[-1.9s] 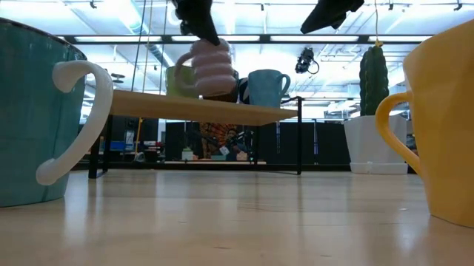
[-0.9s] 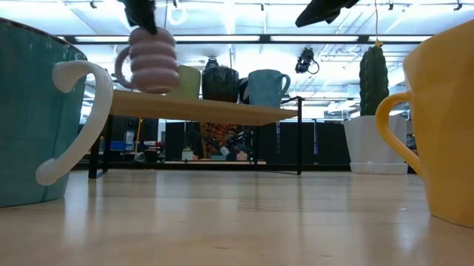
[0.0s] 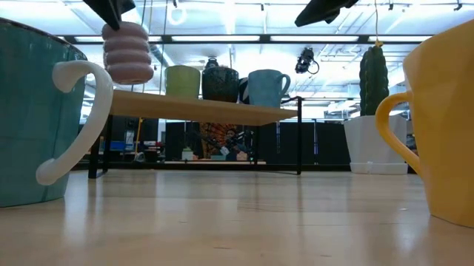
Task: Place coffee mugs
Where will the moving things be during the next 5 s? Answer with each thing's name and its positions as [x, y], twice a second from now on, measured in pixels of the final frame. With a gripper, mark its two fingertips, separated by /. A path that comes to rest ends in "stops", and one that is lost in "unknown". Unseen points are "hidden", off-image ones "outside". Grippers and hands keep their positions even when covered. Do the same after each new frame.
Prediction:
pink ribbed mug: [127, 53] [137, 64] [139, 75] [141, 77] stops
robot's left gripper: [122, 32]/[119, 30] [129, 45]/[126, 44] [134, 64]/[132, 63] [139, 66]/[137, 65] [140, 66]/[138, 65] [141, 68]/[137, 66] [147, 55]/[142, 50] [165, 7]/outside [192, 8]/[192, 2] [172, 90]/[170, 89] [169, 94]/[168, 94]
robot's right gripper: [298, 22]/[297, 25] [298, 21]/[296, 24] [297, 19]/[296, 22] [294, 14]/[292, 18] [288, 6]/[287, 10] [288, 7]/[287, 10] [288, 7]/[287, 10] [288, 8]/[287, 11] [287, 13]/[286, 16] [275, 25]/[275, 27] [232, 25]/[232, 26]

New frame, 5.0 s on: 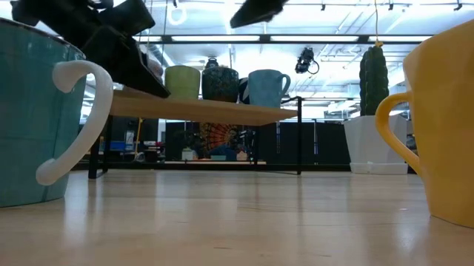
robot's left gripper: [169, 94]/[168, 94] [158, 84]/[157, 84] [167, 51]/[166, 45] [153, 42]/[155, 37] [150, 33]/[153, 28] [148, 42]/[153, 39] [151, 64]/[156, 60] [153, 72]/[157, 69] [142, 73]/[143, 70] [140, 73]/[138, 70] [140, 73]/[135, 71]
robot's right gripper: [232, 25]/[232, 26] [201, 36]/[202, 36] [220, 32]/[220, 33] [257, 48]/[257, 48] [263, 42]/[263, 42] [263, 52]/[263, 52] [264, 54]/[264, 54] [262, 49]/[262, 49] [261, 44]/[261, 45] stops

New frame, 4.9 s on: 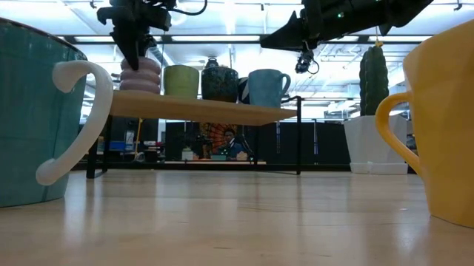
robot's left gripper: [141, 73]/[136, 71] [138, 73]/[131, 71] [138, 73]/[128, 71] [138, 70]/[126, 68] [145, 60]/[134, 57] [156, 53]/[145, 51] [176, 47]/[175, 48] [156, 77]/[153, 81] [155, 90]/[151, 95] [146, 95]/[138, 99] [145, 96]/[137, 100]

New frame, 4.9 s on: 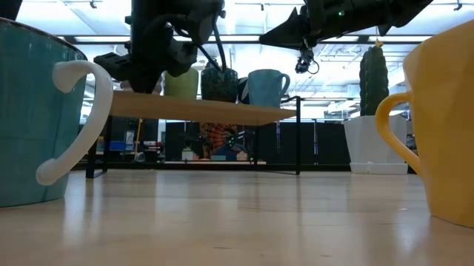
robot's left gripper: [145, 96]/[138, 100] [155, 88]/[148, 91] [155, 90]/[149, 93] [153, 90]/[147, 93] [149, 83]/[145, 86] [143, 77]/[142, 77] [143, 84]/[141, 86] [135, 95]/[133, 96] stops

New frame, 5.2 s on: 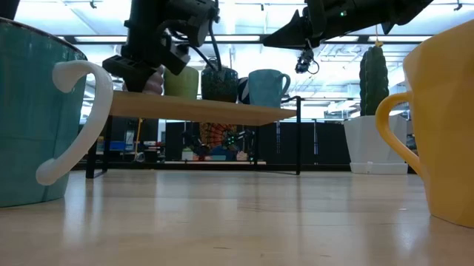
teal mug with white handle: [36, 112] [36, 112] [36, 112] [36, 112] [36, 112] [36, 112] [36, 112] [36, 112] [36, 112] [92, 107] [148, 69]
robot's left gripper: [134, 98]/[133, 99] [144, 79]/[143, 80] [155, 1]/outside outside outside outside [17, 8]/outside outside [25, 57]/outside [79, 83]/[74, 81] [142, 14]/[139, 11]
robot's right gripper: [263, 43]/[264, 43] [263, 42]/[263, 42] [263, 42]/[263, 42] [262, 45]/[262, 45] [265, 40]/[265, 41] [268, 40]/[268, 41] [268, 42]/[268, 42] [268, 43]/[268, 44] [268, 44]/[268, 45] [271, 51]/[270, 52] [278, 65]/[278, 66]

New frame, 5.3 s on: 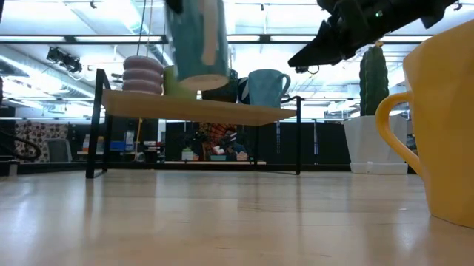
teal mug with white handle: [198, 40] [216, 52] [218, 72] [219, 74] [220, 75] [223, 76] [226, 77] stops
robot's left gripper: [180, 13]/[178, 11] [207, 33]/[205, 32] [212, 58]/[211, 57] [213, 60]/[211, 60] [222, 60]/[218, 60] [230, 57]/[225, 57] [234, 55]/[228, 57] [237, 54]/[232, 56] [237, 40]/[232, 43] [229, 33]/[227, 28] [219, 27]/[214, 20]

